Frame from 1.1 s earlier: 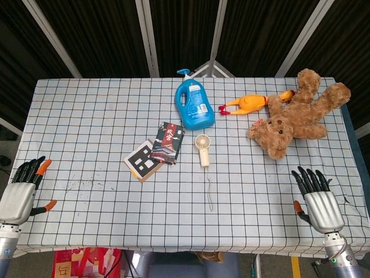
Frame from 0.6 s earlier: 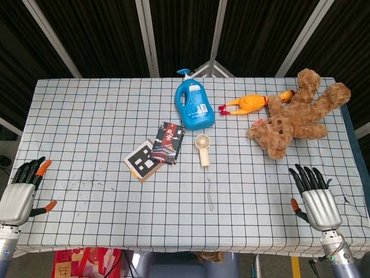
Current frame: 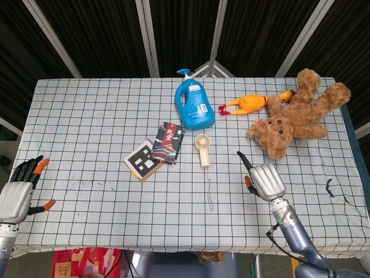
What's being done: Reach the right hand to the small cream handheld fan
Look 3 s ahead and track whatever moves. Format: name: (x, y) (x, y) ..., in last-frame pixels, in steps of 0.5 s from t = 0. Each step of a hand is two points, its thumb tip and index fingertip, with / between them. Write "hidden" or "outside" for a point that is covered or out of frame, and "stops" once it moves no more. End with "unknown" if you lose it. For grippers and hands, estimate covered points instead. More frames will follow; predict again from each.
right robot hand: (246, 177)/(238, 152) (219, 168)/(211, 148) (214, 170)/(206, 150) (212, 170)/(205, 151) (212, 170)/(205, 151) (213, 172)/(205, 151) (213, 169)/(205, 150)

